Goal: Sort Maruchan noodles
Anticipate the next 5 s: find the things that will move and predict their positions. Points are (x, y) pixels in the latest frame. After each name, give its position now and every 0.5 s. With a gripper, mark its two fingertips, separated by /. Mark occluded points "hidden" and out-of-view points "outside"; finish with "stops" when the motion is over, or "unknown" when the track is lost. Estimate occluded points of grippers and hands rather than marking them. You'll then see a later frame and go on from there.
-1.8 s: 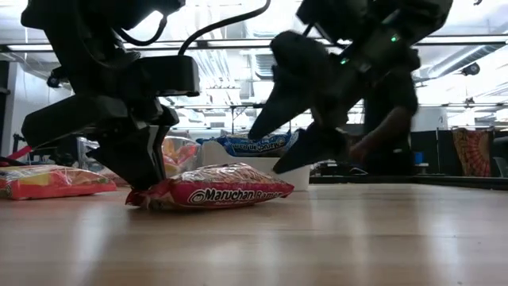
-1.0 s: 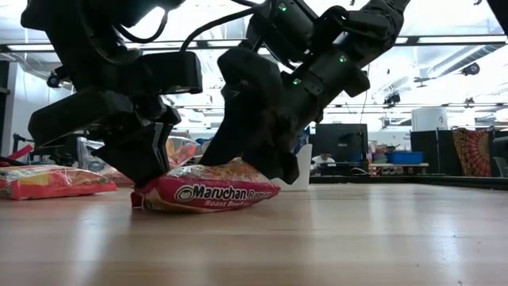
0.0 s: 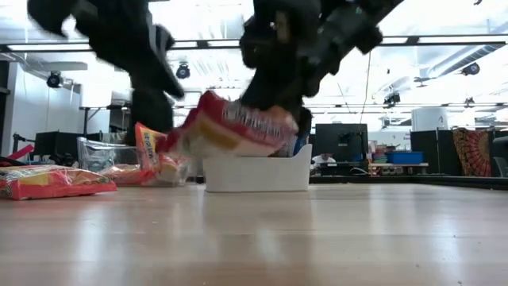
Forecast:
robot's left gripper: (183, 102)/(183, 102) (214, 5)/(214, 5) (222, 3)/(222, 3) (222, 2)/(222, 2) (223, 1)/(223, 1) (223, 1)/(223, 1) (223, 0)/(223, 0) (223, 0)/(223, 0) (223, 1)/(223, 1) (223, 1)/(223, 1) (182, 41)/(182, 41)
robot's right gripper: (235, 124)/(236, 129) outside/(326, 8) outside outside outside outside outside outside outside outside outside/(411, 10)

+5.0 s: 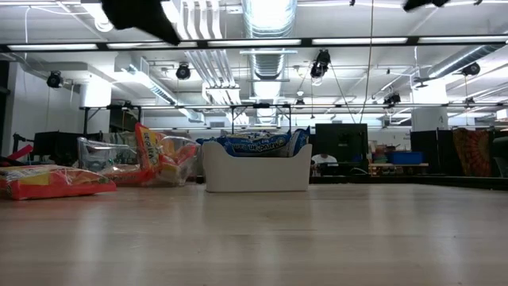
orange Maruchan ramen packet: (49, 182) (49, 182) (49, 182) (48, 181) (47, 179) (52, 176) (100, 124) (125, 98) (120, 119) (117, 155) (117, 156)
robot's left gripper: (182, 41)/(182, 41) (86, 109)/(86, 109) (78, 132)/(80, 133) (67, 155)/(73, 170) (61, 179)/(67, 194) (77, 173)/(77, 173) (121, 90)/(121, 90) (122, 70)/(122, 70) (120, 97)/(120, 97) (129, 130)/(132, 131) (137, 107)/(144, 110)
robot's right gripper: outside/(411, 10) outside outside outside outside outside outside outside outside outside outside

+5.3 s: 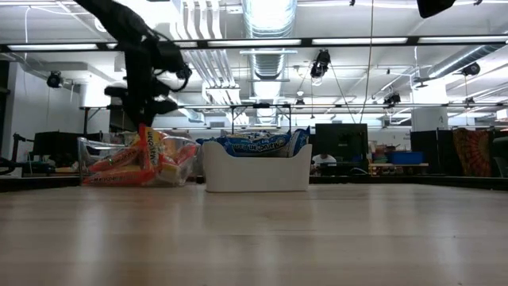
robot's left gripper: (138, 128)/(143, 130) (140, 154)/(143, 155) (162, 105)/(165, 105) (168, 19)/(166, 16) (142, 44)/(141, 41) (134, 57)/(133, 55) (135, 63)/(135, 61) stops
robot's right gripper: outside outside outside (388, 18)/(383, 22) (398, 39)/(394, 42) (411, 25)/(408, 28) (397, 63)/(395, 64) (397, 68)/(395, 71) stops

